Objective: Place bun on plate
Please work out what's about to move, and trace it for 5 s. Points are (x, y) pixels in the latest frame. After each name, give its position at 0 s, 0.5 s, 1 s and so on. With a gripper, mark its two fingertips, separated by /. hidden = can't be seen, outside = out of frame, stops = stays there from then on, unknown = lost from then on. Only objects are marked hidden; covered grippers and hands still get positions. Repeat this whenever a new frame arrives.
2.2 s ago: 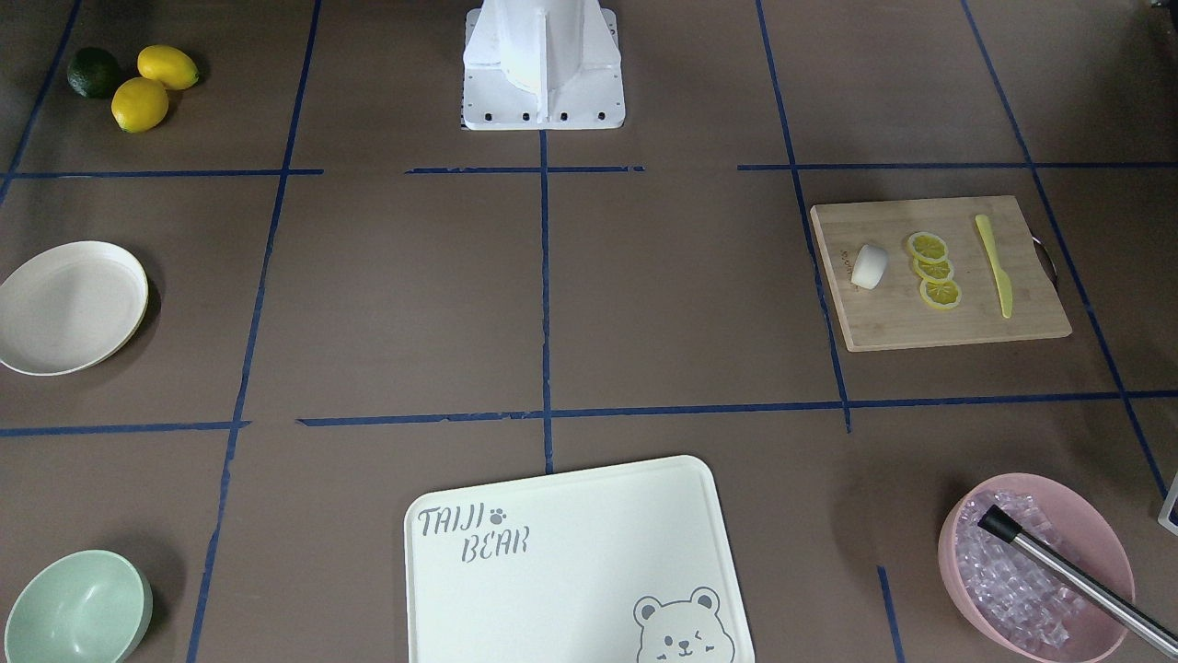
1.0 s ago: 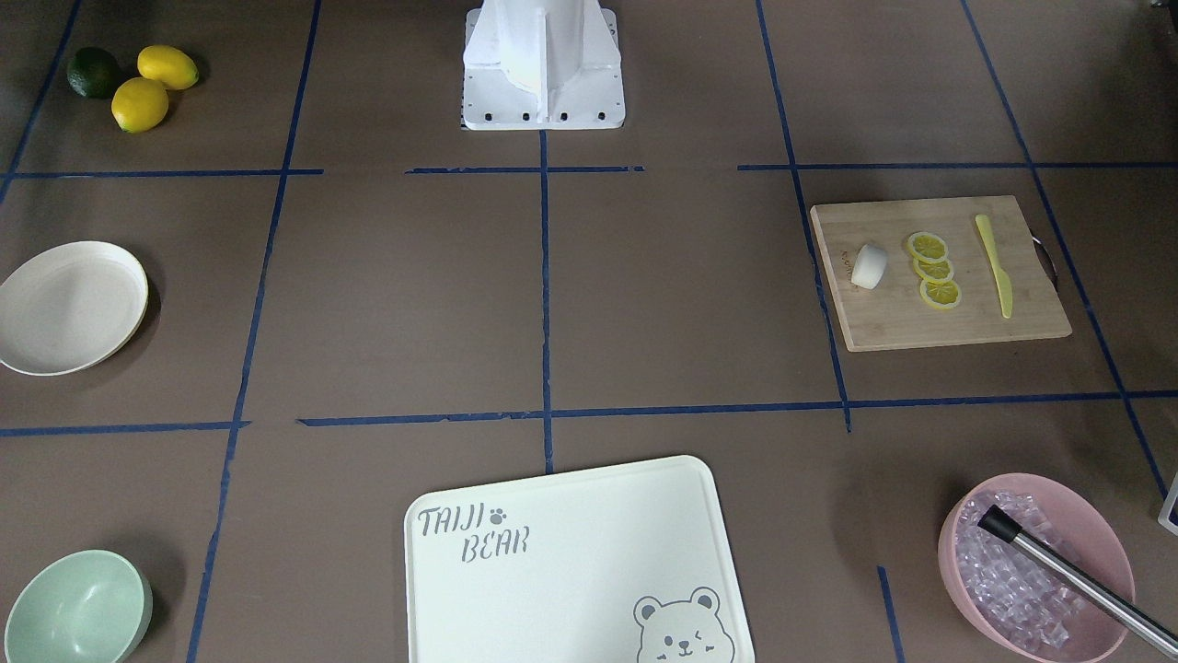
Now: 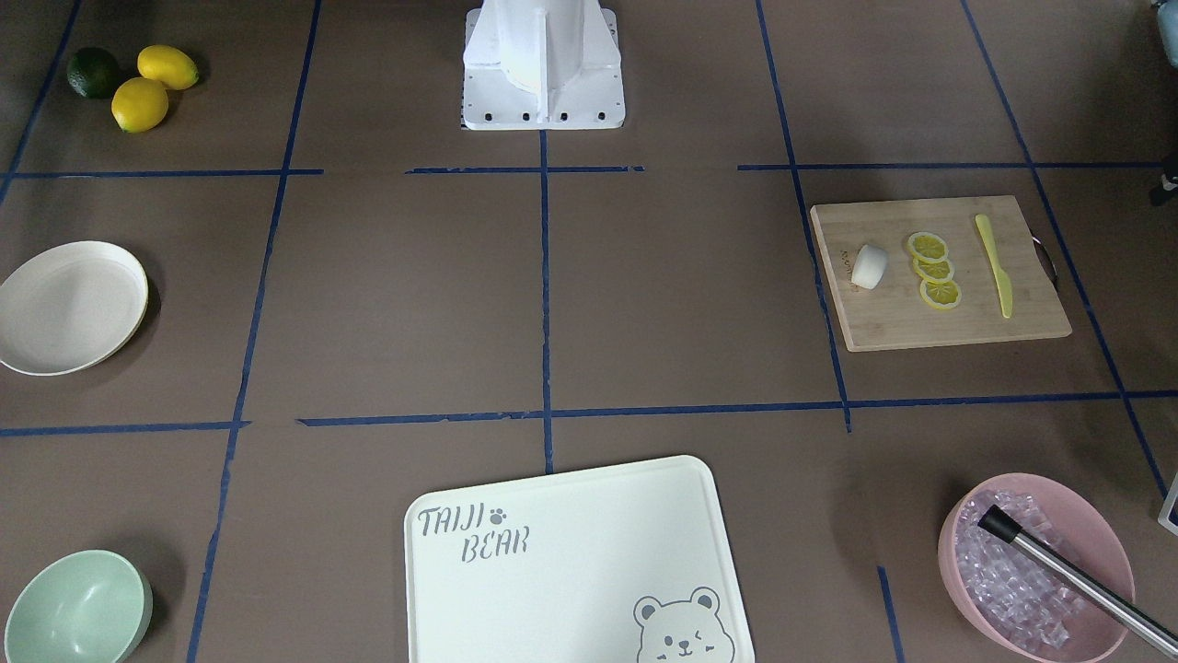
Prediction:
round white plate: (70, 308) (70, 308) (70, 308) (70, 308) (70, 308) (72, 311) (74, 318) (135, 321) (229, 323) (321, 324) (406, 324)
robot's left gripper: outside/(1161, 198) (1128, 230)/(1062, 212) (1086, 235)/(1019, 215) stops
robot's right gripper: outside outside outside outside (4, 323)/outside (18, 323)/outside (13, 328)/outside (24, 319)/(21, 320) (88, 329)/(86, 329) (270, 335)/(268, 336) (401, 332)/(399, 333)

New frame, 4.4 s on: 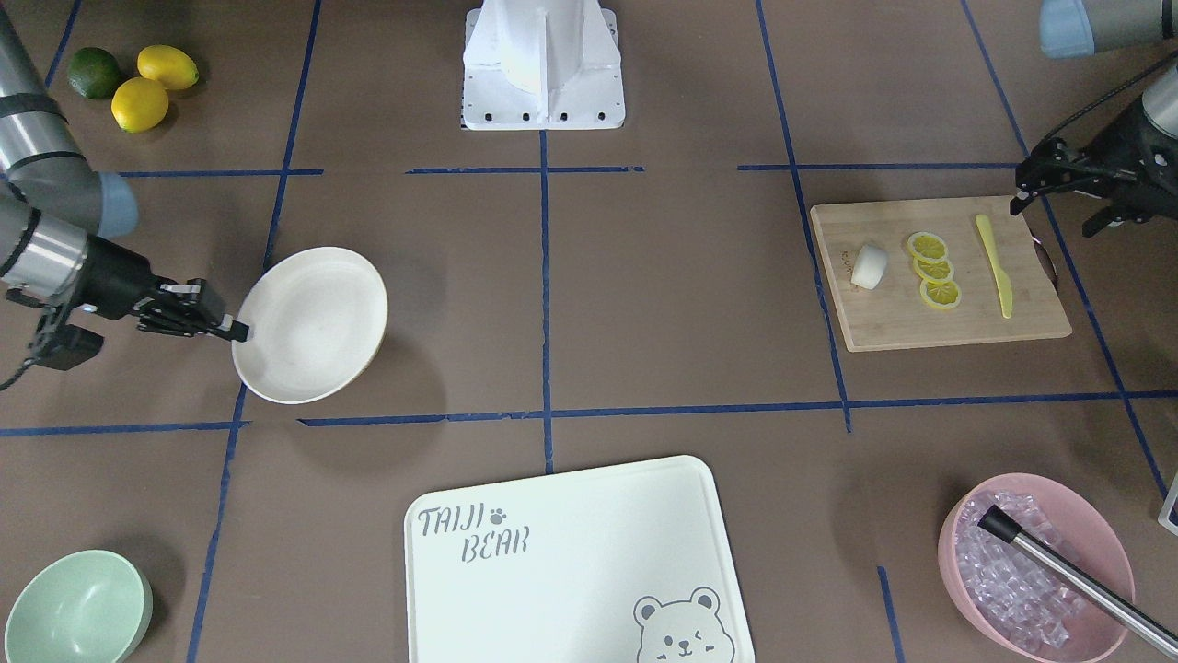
round white plate: (309, 324) (393, 324) (478, 324) (522, 323) (528, 321) stops
robot's left gripper: (1083, 230)/(1015, 209) (1084, 229)/(1016, 209) (1083, 229)/(1015, 209) (1083, 230)/(1015, 210) (1083, 230)/(1016, 210) (1083, 230)/(1016, 210) (1051, 234)/(985, 217) (958, 240)/(893, 223) (908, 251)/(845, 235) (905, 272)/(845, 255) (905, 277)/(847, 261)
robot's right gripper: (243, 336)/(241, 337) (391, 331)/(389, 332) (439, 331)/(437, 332) (455, 326)/(453, 326) (461, 319)/(458, 320) (476, 313)/(452, 317) (451, 298)/(399, 309) (303, 295)/(248, 307) (189, 267)/(121, 282) (175, 262)/(105, 277) (176, 262)/(106, 277)

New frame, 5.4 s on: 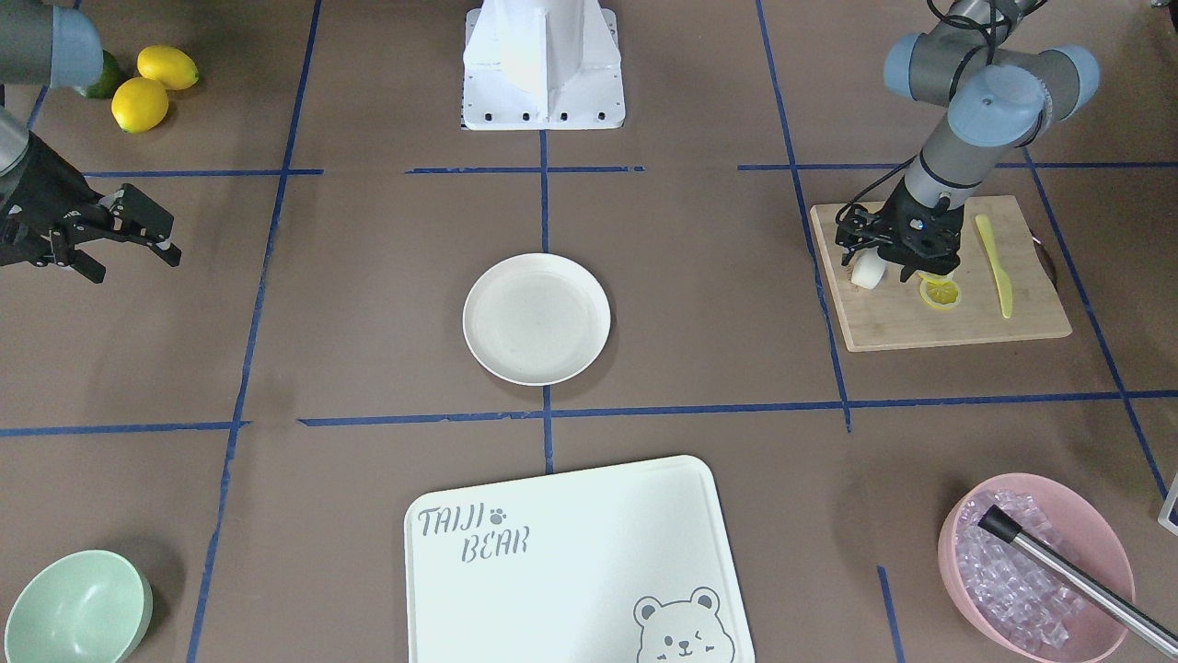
small white bun: (869, 267) (869, 267) (847, 267) (795, 269) (686, 278) (577, 287) (537, 297) (531, 302) stops
robot's left gripper: (901, 277)/(846, 262) (886, 278)/(849, 267) (873, 275)/(851, 269) (804, 273)/(782, 268) (662, 254)/(640, 252) (573, 284)/(550, 285) (544, 305)/(522, 307) (544, 306)/(519, 308) (545, 308)/(518, 310) (546, 309)/(515, 312) (556, 305)/(504, 310)

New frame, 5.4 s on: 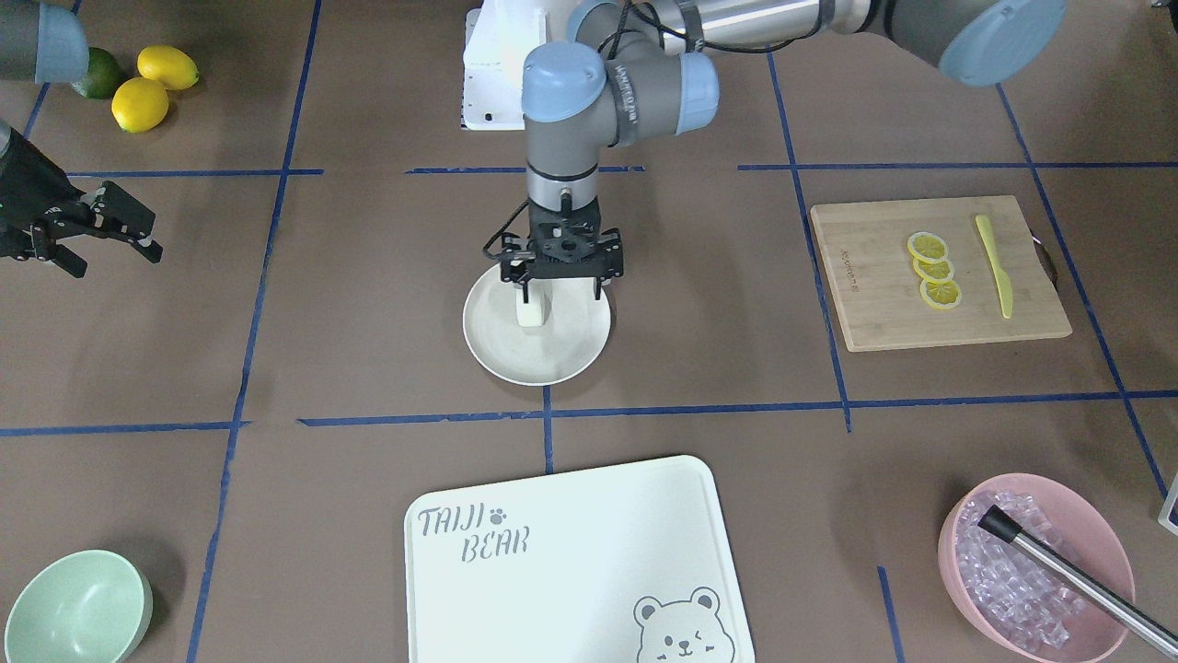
robot's left gripper: (594, 297)/(528, 300) (798, 266)/(726, 259) (1072, 239)/(996, 222) outside/(1176, 219) outside outside outside stops
robot's right gripper: (154, 258)/(84, 272) (64, 257)/outside outside outside outside outside outside outside outside stops

